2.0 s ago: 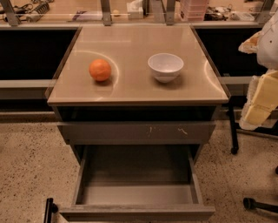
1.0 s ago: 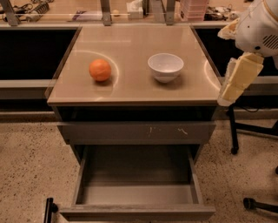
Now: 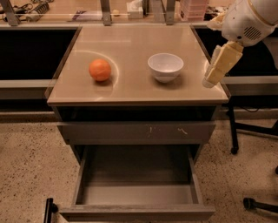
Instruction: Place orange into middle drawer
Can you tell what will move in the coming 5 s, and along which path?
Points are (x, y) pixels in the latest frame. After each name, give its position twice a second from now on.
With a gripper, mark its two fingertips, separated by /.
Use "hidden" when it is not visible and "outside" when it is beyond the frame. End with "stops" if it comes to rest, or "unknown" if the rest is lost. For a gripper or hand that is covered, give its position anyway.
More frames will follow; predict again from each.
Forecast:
yellow-fingered robot gripper: (207, 85)/(208, 25) (188, 76)/(192, 25) (178, 68)/(184, 22) (172, 63)/(178, 20) (168, 65)/(175, 23) (150, 68)/(153, 31) (135, 69)/(133, 35) (123, 72)/(119, 38) (115, 73)/(111, 38) (113, 76)/(110, 41) (108, 82)/(103, 48)

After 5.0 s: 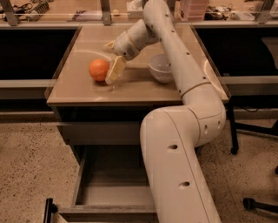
orange fruit: (100, 70) (99, 69) (96, 66) (96, 66) (95, 67) (95, 67) (97, 62) (102, 60) (106, 56) (114, 41) (120, 40)
yellow-fingered robot gripper: (108, 82)/(103, 48) (104, 84)/(99, 54) (98, 79)/(99, 57) (98, 79)/(99, 57) (97, 79)/(98, 58) (97, 79)/(97, 57) (100, 74)/(100, 52) (104, 73)/(104, 50) (107, 69)/(109, 45) (113, 58)/(116, 34) (117, 59)/(122, 34)

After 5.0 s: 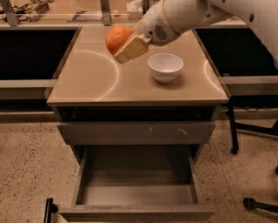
orange fruit: (120, 40) (121, 44) (126, 55) (132, 67) (136, 76) (141, 94) (146, 119) (150, 123) (160, 135) (166, 144) (165, 146)
yellow-fingered robot gripper: (117, 59)/(122, 34) (117, 63)/(122, 39) (120, 73)/(126, 49) (124, 85)/(132, 61) (127, 92)/(134, 70) (130, 109)/(139, 89) (134, 131)/(143, 114) (138, 135)/(146, 118) (148, 145)/(157, 131) (154, 152)/(163, 141) (153, 153)/(162, 142)

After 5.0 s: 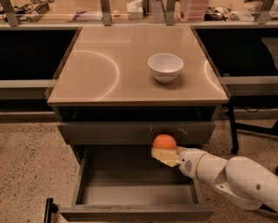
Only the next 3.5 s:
orange fruit: (165, 146) (162, 154) (159, 165) (159, 169) (160, 172) (162, 175) stops
yellow-fingered robot gripper: (153, 153)/(162, 142) (151, 161)/(159, 151) (150, 171)/(156, 162) (150, 175)/(156, 166) (152, 177)/(157, 169) (153, 179)/(159, 172) stops

